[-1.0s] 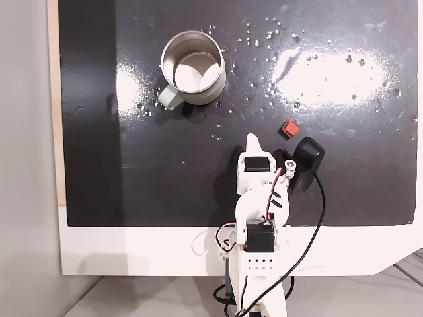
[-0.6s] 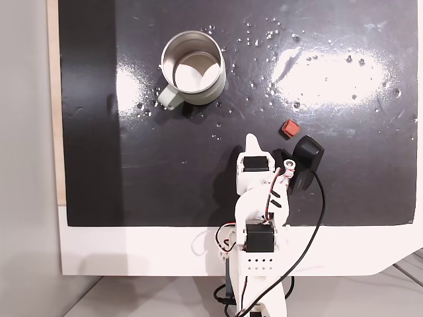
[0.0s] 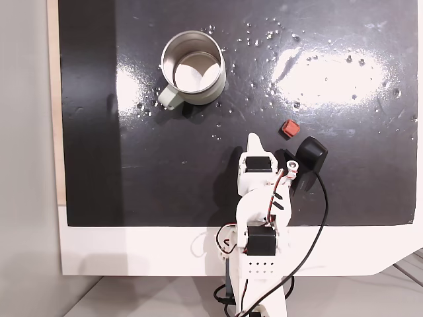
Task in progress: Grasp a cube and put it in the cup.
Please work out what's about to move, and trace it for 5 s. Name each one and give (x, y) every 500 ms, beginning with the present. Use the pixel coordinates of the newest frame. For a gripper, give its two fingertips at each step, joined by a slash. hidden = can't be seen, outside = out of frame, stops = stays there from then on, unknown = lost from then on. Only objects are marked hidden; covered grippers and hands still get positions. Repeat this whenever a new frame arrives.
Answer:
gripper: (256, 137)/(256, 137) (273, 131)/(273, 131) (308, 122)/(308, 122) (306, 126)/(306, 126) (298, 140)/(298, 140) (300, 138)/(306, 126) (298, 140)/(316, 109) (296, 131)/(314, 95) (287, 141)/(301, 106) (286, 141)/(296, 116) (286, 143)/(289, 133)

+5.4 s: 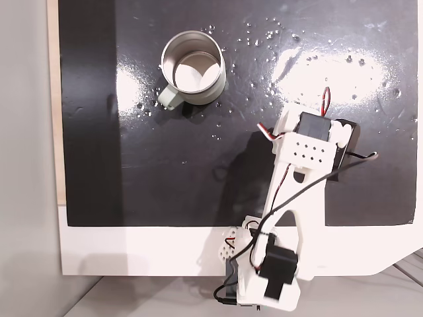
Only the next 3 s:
gripper: (282, 138)/(285, 128) (278, 126)/(281, 114) (266, 110)/(269, 98) (225, 84)/(226, 72) (187, 84)/(186, 72) (185, 70)/(184, 58) (187, 70)/(186, 48)

